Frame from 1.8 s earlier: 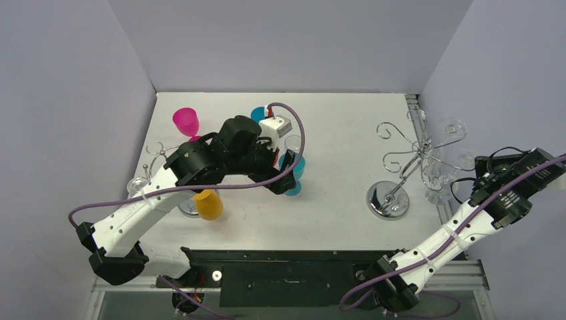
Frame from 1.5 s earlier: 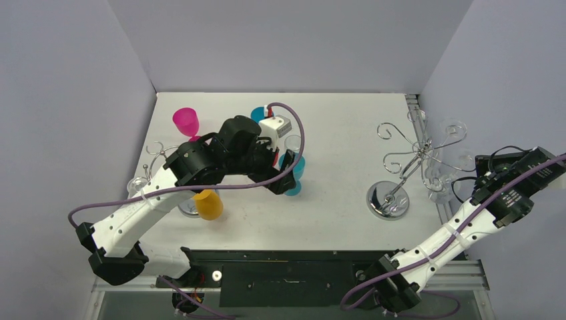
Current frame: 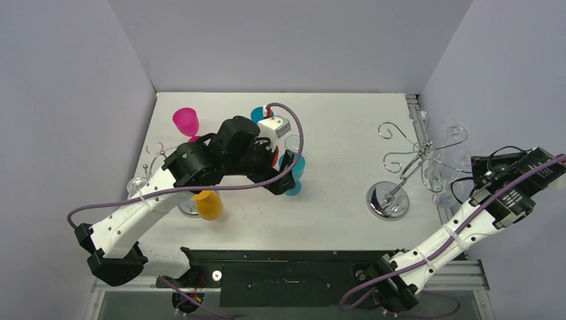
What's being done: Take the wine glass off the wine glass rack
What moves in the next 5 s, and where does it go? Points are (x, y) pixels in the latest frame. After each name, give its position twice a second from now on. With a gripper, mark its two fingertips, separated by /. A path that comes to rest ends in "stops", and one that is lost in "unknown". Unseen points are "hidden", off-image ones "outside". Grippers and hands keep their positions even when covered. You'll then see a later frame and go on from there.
clear wine glass: (451, 188) (453, 190) (454, 191) (455, 192) (455, 185) (452, 178) (450, 176) (448, 174) (446, 173) (452, 166) (459, 166)
robot's right gripper: (473, 158)/(473, 162) (472, 159)/(472, 159) (474, 162)/(474, 162) (476, 164)/(476, 164) (480, 164)/(480, 164) (480, 164)/(480, 164) (478, 163)/(478, 163) (474, 161)/(474, 161) (473, 156)/(473, 156) (479, 150)/(479, 150) (490, 150)/(490, 150)

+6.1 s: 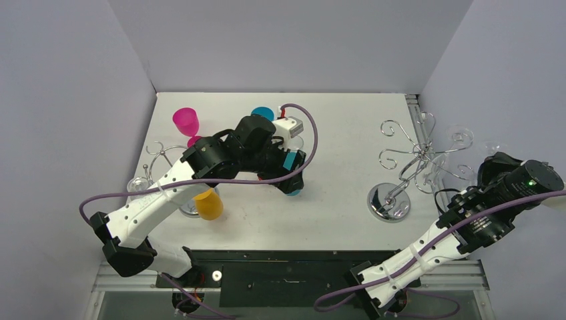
clear wine glass: (475, 170) (478, 168) (485, 164) (495, 150) (492, 129) (446, 92) (399, 54) (341, 52) (331, 51) (331, 53) (327, 55)
robot's left gripper: (282, 172)/(303, 185) (282, 171)/(303, 185) (282, 171)/(303, 184) (284, 170)/(305, 183) (289, 162)/(310, 175) (295, 135)/(319, 145) (290, 106)/(310, 108) (295, 81)/(303, 78) (298, 80)/(300, 73) (301, 79)/(303, 72) (303, 70)/(300, 66)
robot's right gripper: (500, 154)/(500, 154) (503, 155)/(503, 155) (510, 149)/(510, 149) (522, 134)/(522, 134) (530, 100)/(530, 100) (527, 50)/(527, 50) (433, 33)/(433, 33) (374, 29)/(374, 29) (368, 29)/(368, 29) (371, 32)/(371, 32) (369, 34)/(369, 34)

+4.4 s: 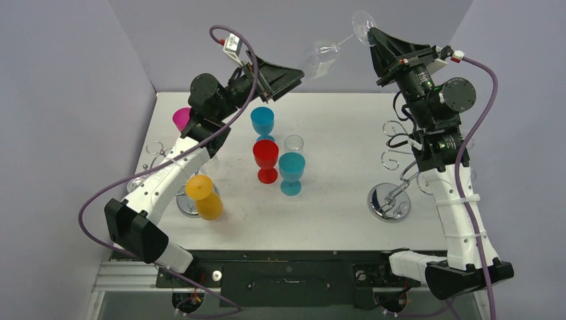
clear wine glass: (332, 52) (328, 55) (323, 56) (320, 59) (318, 76) (298, 106) (269, 158) (256, 188) (257, 194) (263, 192) (264, 193)
robot's left gripper: (300, 80)/(302, 72) (303, 71)/(301, 67) (307, 70)/(304, 69) (301, 69)/(301, 69) (302, 84)/(302, 84) (294, 106)/(295, 106) (269, 163)/(270, 164) (260, 198)/(262, 198) (268, 204)/(269, 205) (271, 196)/(272, 196) (270, 194)/(273, 195)
robot's right gripper: (371, 31)/(371, 31) (368, 35)/(368, 35) (372, 31)/(372, 31) (372, 39)/(372, 39) (368, 63)/(366, 70) (367, 82)/(370, 94) (373, 85)/(383, 97) (385, 86)/(398, 100) (391, 87)/(404, 101) stops

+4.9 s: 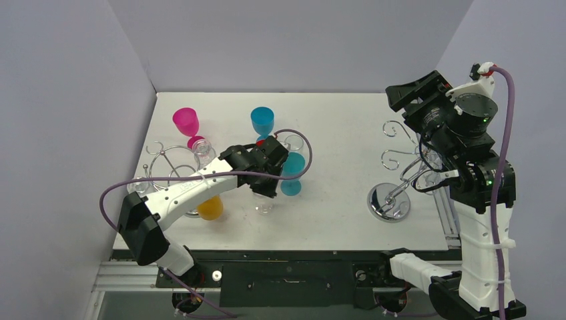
robot's left gripper: (271, 195)/(272, 195) (269, 187)/(275, 189) (264, 176)/(275, 180) (265, 165)/(281, 172) (273, 163)/(288, 171) (276, 163)/(291, 170) (280, 162)/(294, 169) stops
robot's right gripper: (390, 89)/(403, 103) (389, 90)/(403, 104) (403, 92)/(417, 108) (457, 101)/(466, 123) (483, 127)/(485, 149) (479, 121)/(476, 137) (478, 124)/(474, 141) (474, 126)/(469, 144) (466, 124)/(461, 141) (467, 129)/(464, 140) (468, 134)/(467, 139)

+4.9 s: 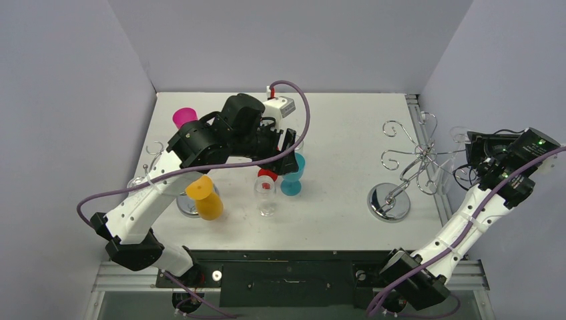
clear champagne flute: (447, 164) (447, 161) (447, 162) (450, 162) (454, 161) (452, 159) (447, 155) (448, 141) (454, 124) (482, 64) (429, 33)
robot's left gripper: (282, 160)/(297, 167) (283, 159)/(297, 167) (284, 159)/(298, 166) (284, 159)/(298, 166) (284, 159)/(298, 166) (284, 159)/(299, 166) (284, 159)/(299, 166) (285, 159)/(299, 166) (286, 156)/(301, 163) (292, 143)/(308, 148) (295, 109)/(317, 111)
robot's right gripper: (468, 134)/(467, 139) (466, 136)/(466, 137) (463, 135)/(463, 136) (470, 136)/(470, 136) (474, 135)/(474, 135) (473, 134)/(473, 134) (468, 131)/(468, 131) (464, 120)/(464, 120) (475, 102)/(475, 102) (511, 50)/(511, 50) (470, 23)/(470, 23)

